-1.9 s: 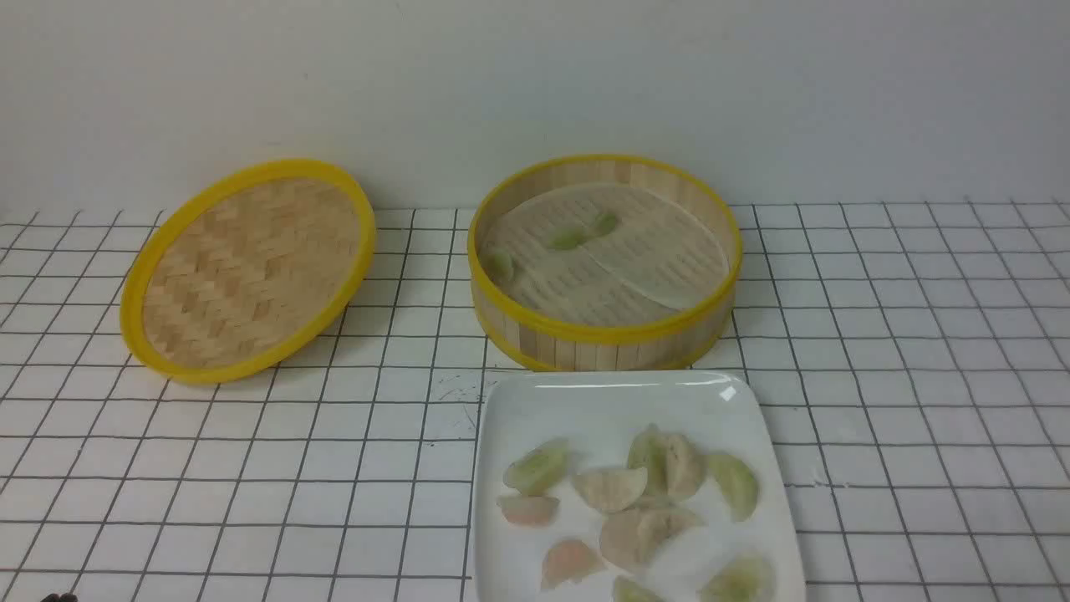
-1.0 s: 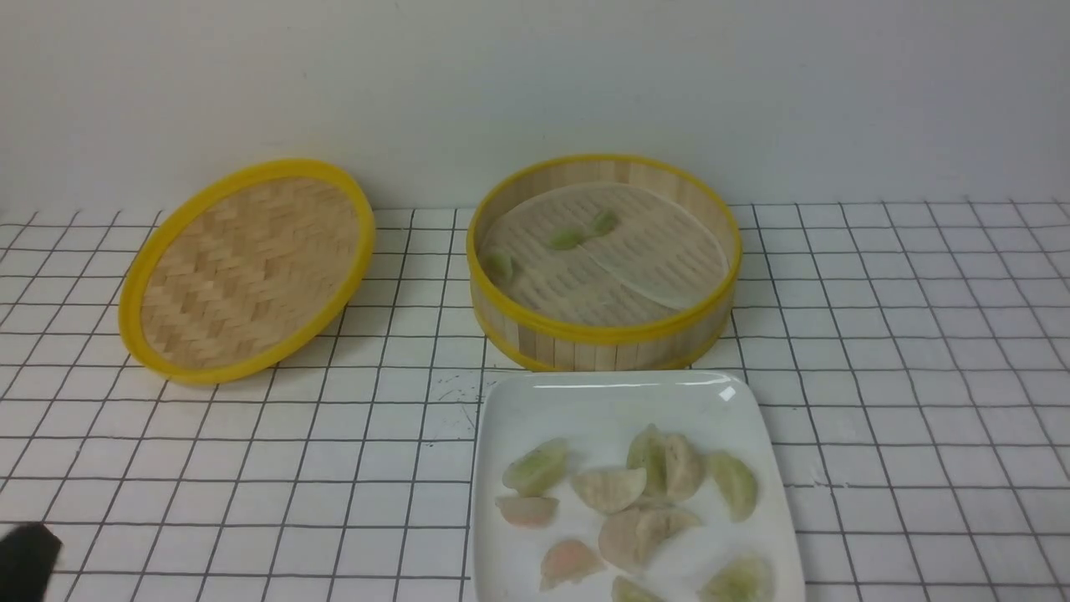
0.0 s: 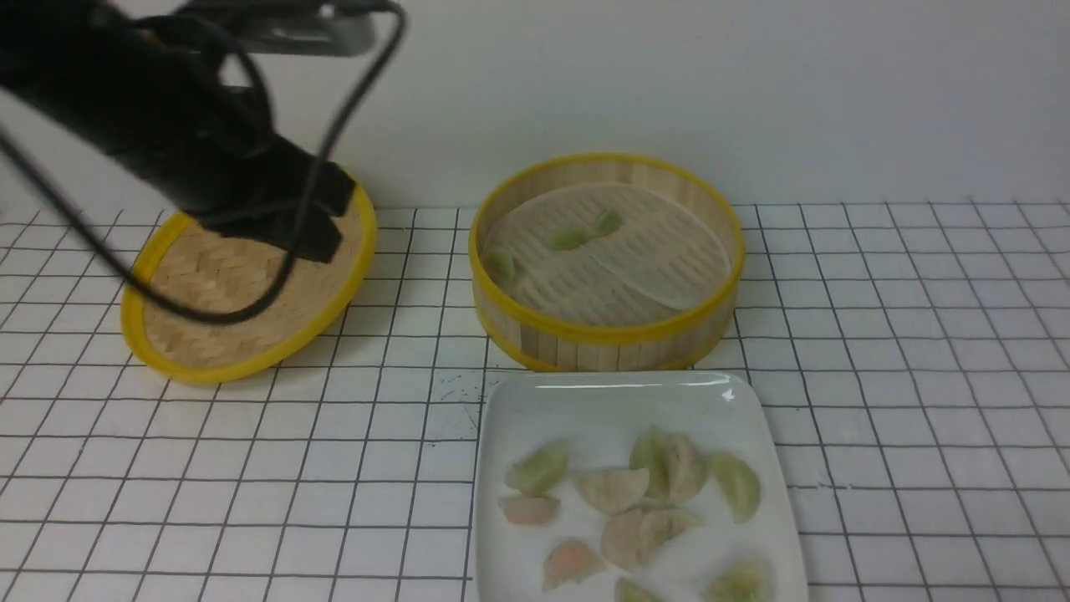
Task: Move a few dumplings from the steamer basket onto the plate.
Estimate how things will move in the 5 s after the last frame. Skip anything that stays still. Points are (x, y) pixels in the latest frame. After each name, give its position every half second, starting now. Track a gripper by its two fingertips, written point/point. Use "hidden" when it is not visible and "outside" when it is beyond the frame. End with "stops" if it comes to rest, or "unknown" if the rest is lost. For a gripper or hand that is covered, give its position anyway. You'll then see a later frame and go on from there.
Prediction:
green dumpling: (500, 268) hidden hidden hidden hidden hidden (602, 425) (629, 428) (642, 433) stops
robot's left gripper: (329, 244)/(329, 244) (489, 197)/(489, 197) (489, 247)/(516, 265) (490, 255)/(516, 277) (535, 224)/(546, 235) (500, 254)/(517, 265) (588, 408)/(605, 421) (581, 363)/(628, 395) (564, 171)/(568, 173) (518, 215)/(552, 241) (545, 229)/(555, 237)

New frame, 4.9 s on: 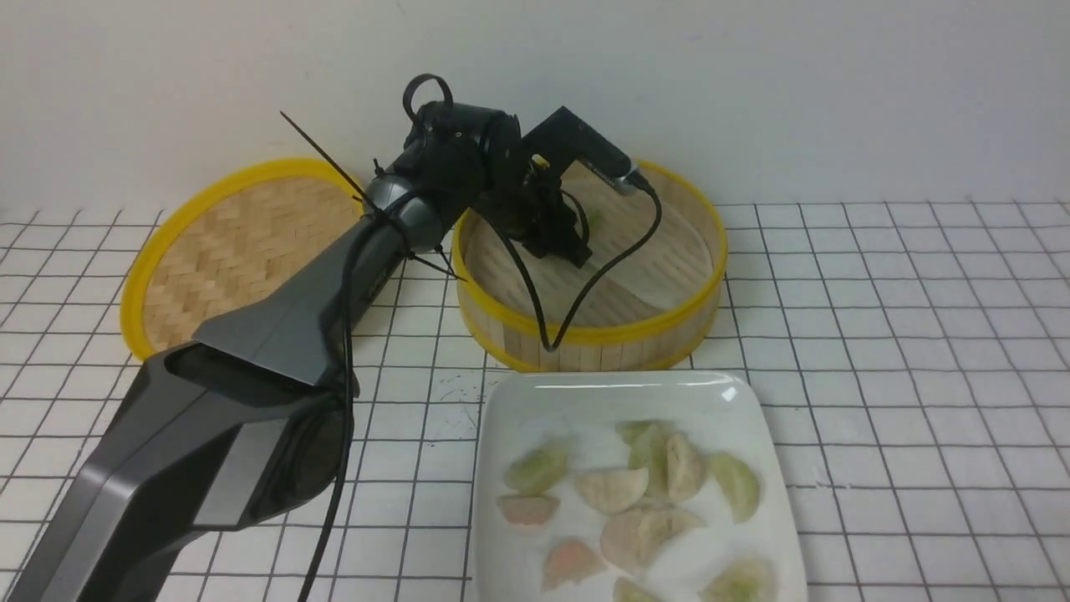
green dumpling: hidden hidden (510, 401) (535, 417) (552, 428) stops
robot's left gripper: (544, 230)/(558, 242) (534, 179)/(545, 187) (514, 339)/(529, 347) (543, 377)/(586, 412) (490, 244)/(491, 244) (407, 267)/(407, 267) (340, 323)/(340, 323) outside outside outside outside
robot's right gripper: outside outside outside outside outside outside (819, 72)/(820, 72) (613, 132)/(615, 132) (582, 226)/(609, 212) (567, 215)/(602, 189) (569, 233)/(600, 206)

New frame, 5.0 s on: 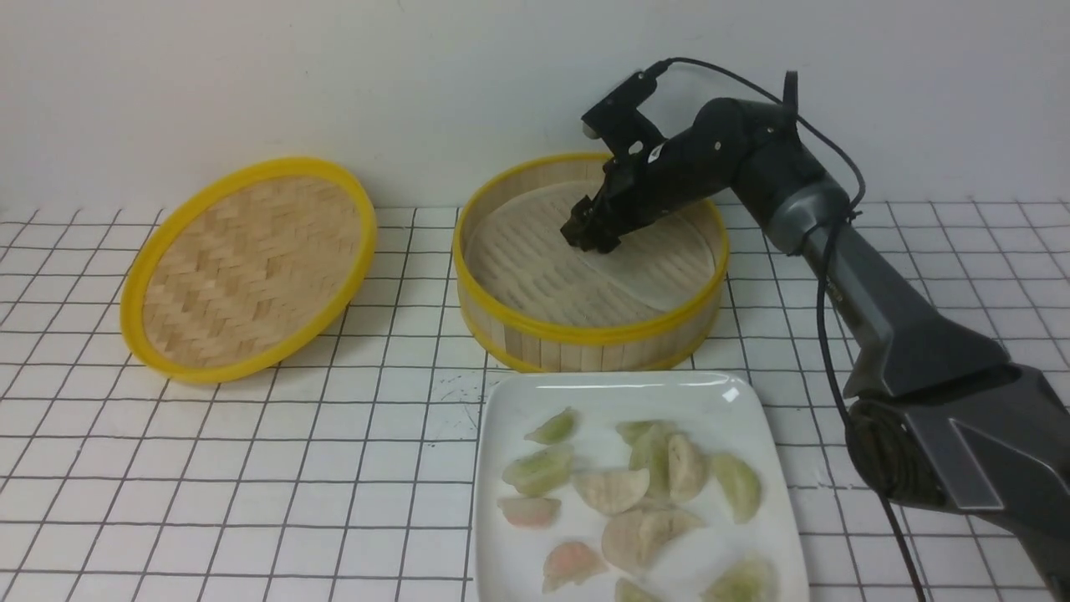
robot's left gripper: outside outside outside outside (28, 232)/(28, 232) (59, 242)/(59, 242) (36, 246)/(36, 246) outside outside outside (30, 554)/(30, 554)
robot's right gripper: (569, 233)/(600, 206) (620, 226)/(642, 207) (612, 181)/(637, 166) (662, 115)/(700, 107) (658, 447)/(696, 434) (618, 413)/(685, 394) (1051, 178)/(1052, 178) outside outside outside outside

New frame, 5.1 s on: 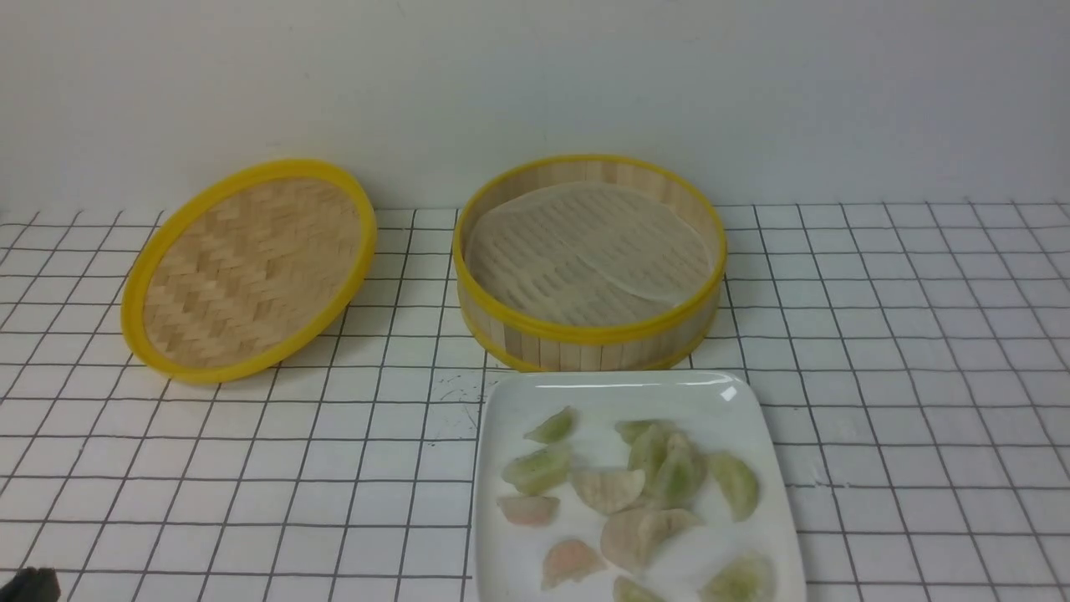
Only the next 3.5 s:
robot's left gripper: (48, 583)/(48, 583) outside stops

